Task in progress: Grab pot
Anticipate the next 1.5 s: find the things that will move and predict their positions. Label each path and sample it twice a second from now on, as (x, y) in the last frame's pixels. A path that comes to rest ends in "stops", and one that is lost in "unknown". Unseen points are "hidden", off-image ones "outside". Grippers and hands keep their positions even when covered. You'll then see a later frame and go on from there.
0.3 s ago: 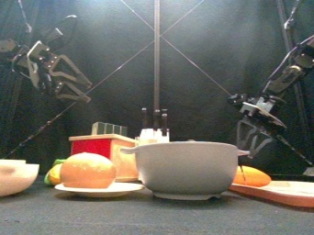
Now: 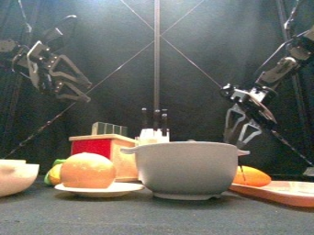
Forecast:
robot's right gripper: (240, 136) (229, 138) (228, 154) (226, 157)

